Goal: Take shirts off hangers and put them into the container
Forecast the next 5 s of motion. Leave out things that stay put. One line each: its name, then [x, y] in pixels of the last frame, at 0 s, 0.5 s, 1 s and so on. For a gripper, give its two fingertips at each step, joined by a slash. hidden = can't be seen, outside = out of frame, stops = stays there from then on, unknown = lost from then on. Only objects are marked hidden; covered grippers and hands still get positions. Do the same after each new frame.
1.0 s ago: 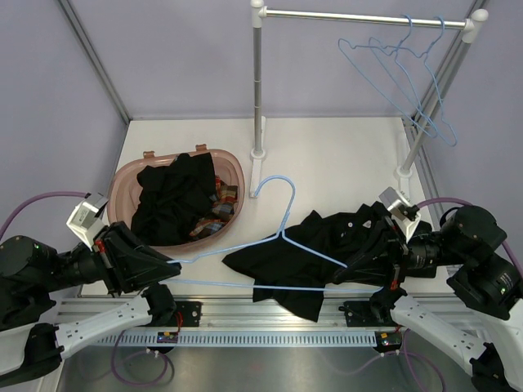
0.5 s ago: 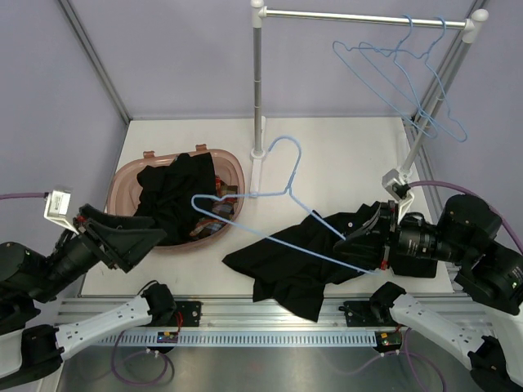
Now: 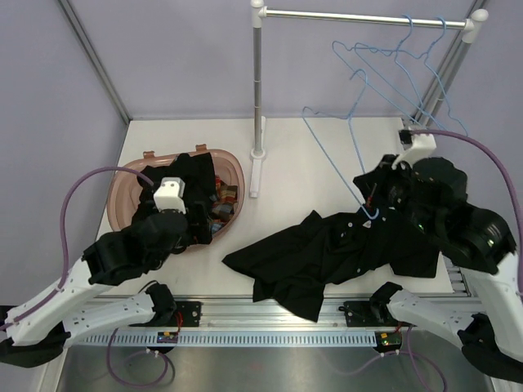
light blue wire hanger: [345, 145] [325, 78] [340, 74] [346, 79] [344, 77] [344, 77] [346, 79] [348, 81] [345, 80] [341, 78] [338, 77]
black button-up shirt: [331, 252] [331, 252] [331, 252] [331, 252] [331, 252] [313, 240] [289, 224] [266, 208] [219, 178] [163, 143] [118, 115]
robot's left gripper: [179, 219]/[211, 220] [236, 219]/[262, 227] [269, 222]/[294, 234] [285, 209]/[312, 222] [295, 225]/[321, 233] [314, 243]/[339, 250] [316, 247]/[319, 248] [278, 202]/[278, 202] [121, 96]/[121, 96] [98, 80]/[99, 80] [29, 69]/[30, 69]
robot's right gripper: [357, 179]/[357, 179] [331, 111]/[331, 111] [346, 99]/[346, 99] [341, 110]/[353, 112] [364, 124]/[399, 129] [381, 168]/[414, 169] [374, 186]/[405, 184] [379, 189]/[410, 188] [384, 189]/[415, 187] [374, 187]/[405, 183] [363, 188]/[392, 183]

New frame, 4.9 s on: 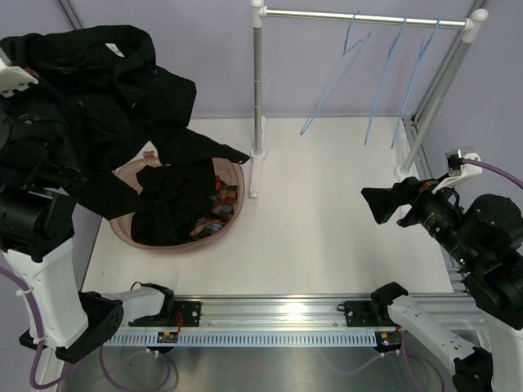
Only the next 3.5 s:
black button-up shirt: [114, 113] [146, 129] [177, 144] [184, 162] [186, 183] [194, 186] stops
robot's left gripper: [40, 69]/[41, 69] [8, 62]/[9, 61] [136, 82]/[136, 82] [151, 132]/[151, 132] [131, 181]/[132, 181] [168, 209]/[168, 208] [148, 216]/[170, 198] [117, 185]/[143, 170]
robot's right gripper: [364, 188]/[394, 183] [359, 187]/[389, 182] [362, 189]/[391, 183] [363, 191]/[392, 185] [359, 194]/[387, 188] [355, 193]/[383, 189] [345, 194]/[373, 191] [340, 191]/[368, 192]

